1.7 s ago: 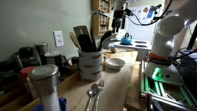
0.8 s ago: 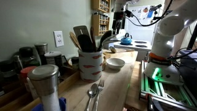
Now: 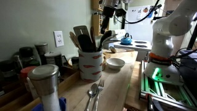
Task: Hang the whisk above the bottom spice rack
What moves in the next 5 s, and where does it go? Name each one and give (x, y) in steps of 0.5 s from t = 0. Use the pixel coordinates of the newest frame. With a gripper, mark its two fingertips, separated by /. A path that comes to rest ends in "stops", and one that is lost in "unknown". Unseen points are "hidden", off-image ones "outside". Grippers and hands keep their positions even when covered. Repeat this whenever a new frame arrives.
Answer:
gripper: (101, 33)/(102, 34) (95, 41)/(97, 44) (93, 47)/(95, 50) (93, 46)/(94, 49) (90, 49)/(90, 52) (88, 52)/(87, 55) (85, 53)/(85, 56) (84, 55)/(84, 59) (83, 59)/(83, 61) (83, 60)/(83, 60) (84, 59)/(84, 60)

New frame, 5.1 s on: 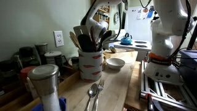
metal wire whisk: hidden hidden hidden (92, 33) (96, 31) (96, 31) (95, 29) (93, 24) (92, 21) stops
gripper: (85, 59)/(85, 59) (92, 55)/(92, 55) (91, 46)/(91, 46) (90, 33)/(89, 33) (94, 31)/(93, 30) (94, 30)/(94, 30) (94, 29)/(93, 29) (94, 23)/(93, 22) (92, 20)/(91, 20) (92, 18)/(91, 17) (92, 16)/(91, 16)

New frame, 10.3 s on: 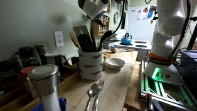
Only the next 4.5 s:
gripper: (92, 16)/(91, 16) (91, 16)/(91, 16) (92, 17)/(91, 16) (91, 17)/(91, 17) (92, 18)/(90, 17) (95, 19)/(89, 17) (97, 20)/(90, 20) (98, 23)/(92, 25) (103, 30)/(98, 33) (105, 33)/(101, 37)

